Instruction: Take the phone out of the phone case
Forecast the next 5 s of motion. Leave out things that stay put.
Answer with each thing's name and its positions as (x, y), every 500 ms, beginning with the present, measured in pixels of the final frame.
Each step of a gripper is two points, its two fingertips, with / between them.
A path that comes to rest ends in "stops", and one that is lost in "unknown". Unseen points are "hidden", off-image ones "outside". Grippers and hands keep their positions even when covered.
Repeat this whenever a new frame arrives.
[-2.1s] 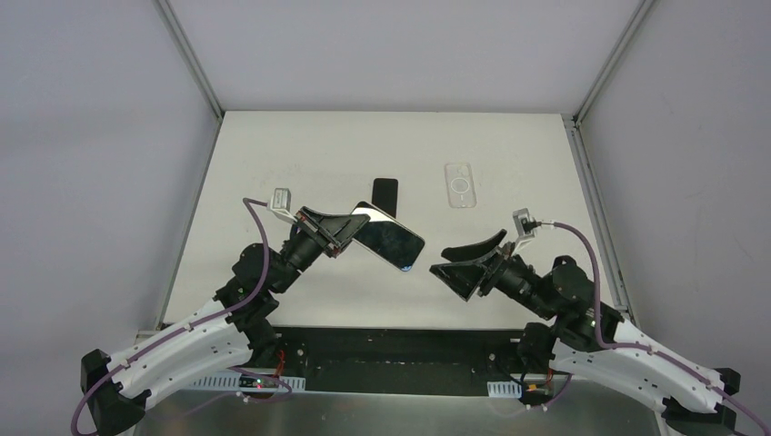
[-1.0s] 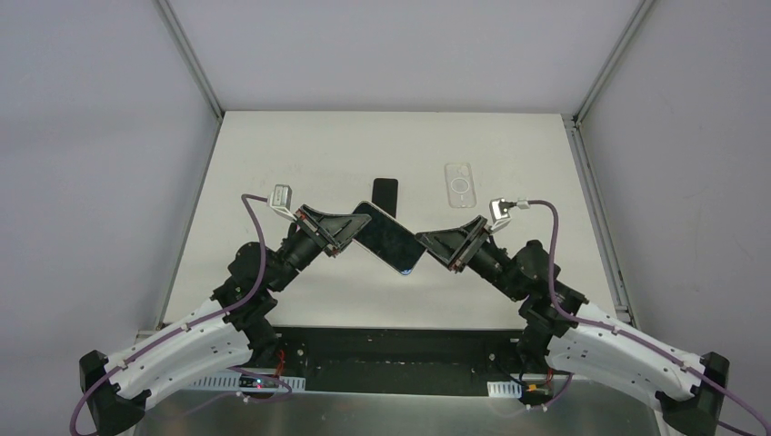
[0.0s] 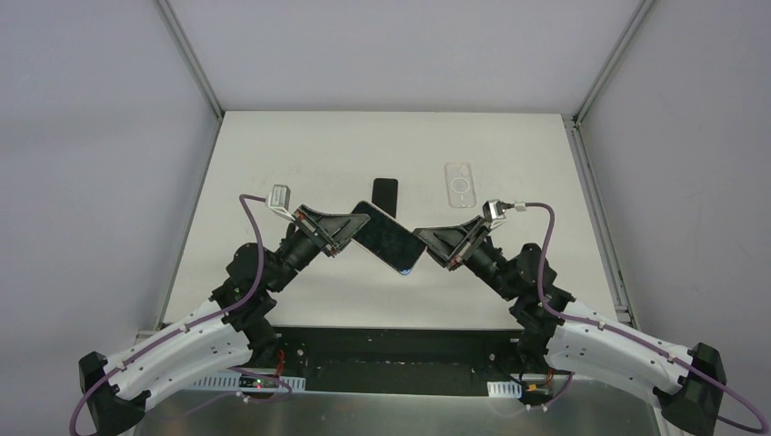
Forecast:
blue phone with black screen: (389, 236) (388, 234) (387, 227) (388, 219) (391, 213) (396, 206) (398, 210) (400, 217) (395, 225) stops
clear phone case: (389, 237) (388, 235) (387, 227) (388, 219) (391, 213) (396, 206) (398, 210) (400, 217) (395, 226) stops
robot's left gripper: (368, 215)/(367, 214) (366, 214)/(366, 213) (366, 206)/(366, 205) (365, 198)/(365, 197) (372, 190)/(371, 189) (377, 183)/(376, 182) (380, 178)/(379, 177) (381, 186)/(380, 184) (378, 202)/(378, 200) (372, 201)/(372, 200) (372, 201)/(372, 200)
robot's right gripper: (415, 229)/(413, 231) (414, 226)/(413, 228) (414, 215)/(413, 216) (416, 206)/(414, 208) (422, 200)/(419, 201) (426, 195)/(424, 196) (428, 199)/(425, 200) (442, 212)/(432, 213) (476, 233)/(469, 229) (441, 248)/(446, 250) (431, 245)/(435, 249)

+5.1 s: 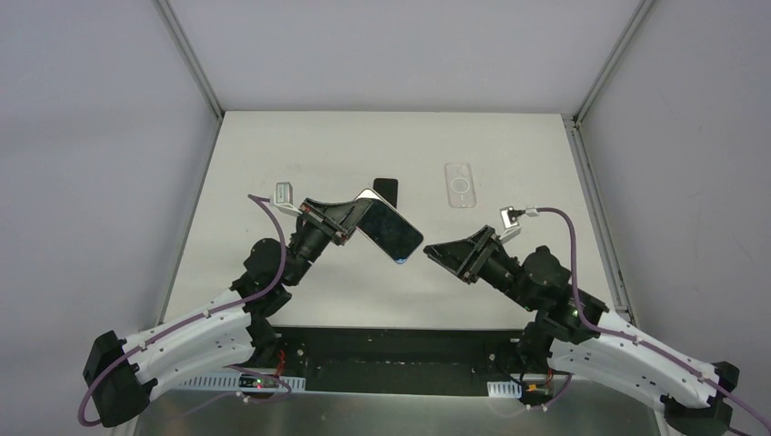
robot's right gripper: (425, 248)/(429, 252) (413, 258)/(419, 262) (403, 266)/(412, 269) (405, 260)/(412, 264) stops

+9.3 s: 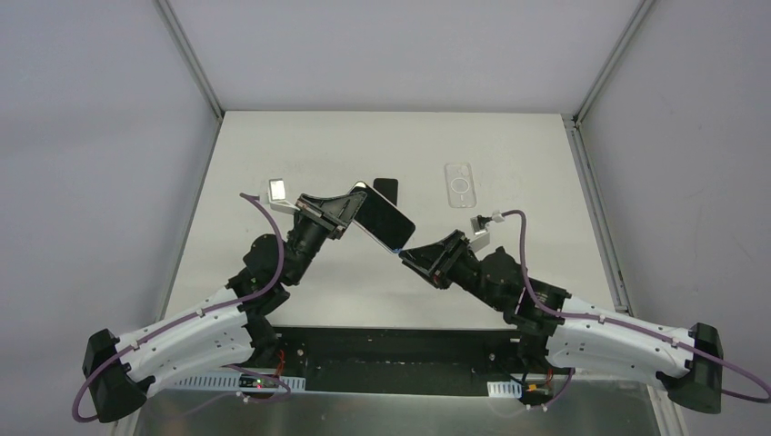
robot's right gripper: (401, 251)/(404, 257) (399, 252)/(402, 258) (421, 258)/(426, 263) (438, 255)/(444, 259) (435, 238)/(440, 241) stops

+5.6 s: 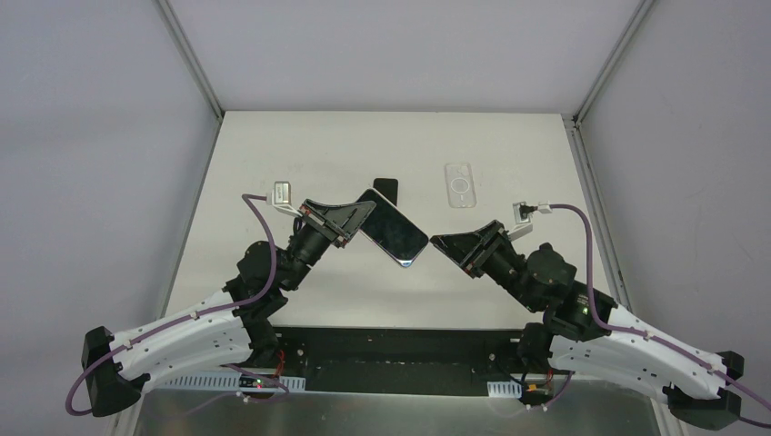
robot's left gripper: (374, 202)/(374, 202) (374, 203)/(375, 202) (374, 201)/(375, 201) (375, 201)/(376, 201) (375, 202)/(375, 202) (374, 201)/(374, 200) (375, 201)/(375, 200) (376, 201)/(376, 200) (379, 202)/(380, 201) (388, 201)/(388, 200) (392, 204)/(392, 203)
robot's right gripper: (432, 237)/(436, 240) (429, 237)/(433, 240) (428, 236)/(431, 239) (424, 236)/(428, 240) (426, 244)/(432, 248) (436, 253)/(441, 257) (425, 251)/(430, 255) (427, 247)/(431, 252) (426, 245)/(430, 250) (416, 241)/(418, 245) (411, 243)/(411, 245)

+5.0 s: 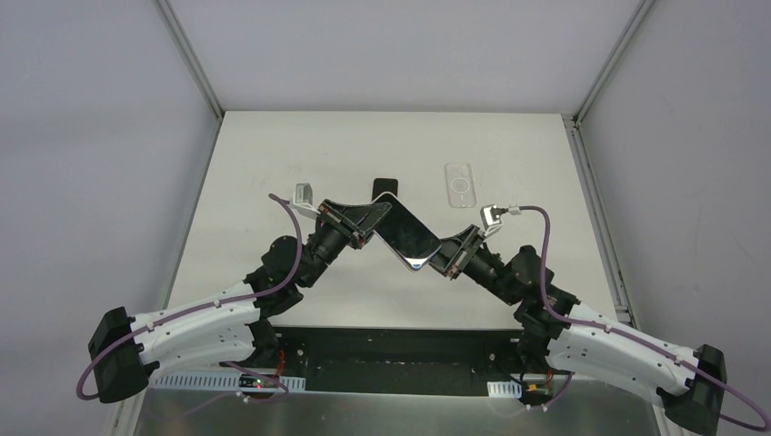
blue phone with black screen: (406, 230) (408, 238) (423, 247) (440, 260) (441, 263) (441, 263) (442, 263) (448, 266) hidden hidden hidden
clear phone case: (406, 231) (408, 238) (423, 248) (440, 260) hidden hidden hidden hidden hidden hidden (467, 249)
robot's left gripper: (390, 205)/(390, 204) (389, 211)/(390, 207) (354, 208)/(367, 205) (404, 238)/(429, 268) (427, 247)/(443, 280) (432, 247)/(447, 278) (435, 255)/(445, 275) (440, 263)/(441, 263) (432, 252)/(432, 253) (432, 255)/(432, 256) (408, 252)/(409, 254)
robot's right gripper: (411, 245)/(411, 246) (414, 253)/(414, 253) (434, 257)/(434, 258) (448, 270)/(449, 271) (443, 270)/(445, 271) (443, 270)/(444, 272) (443, 269)/(444, 271) (446, 268)/(447, 271) (449, 267)/(451, 269) (453, 265)/(454, 267) (488, 252)/(490, 254)

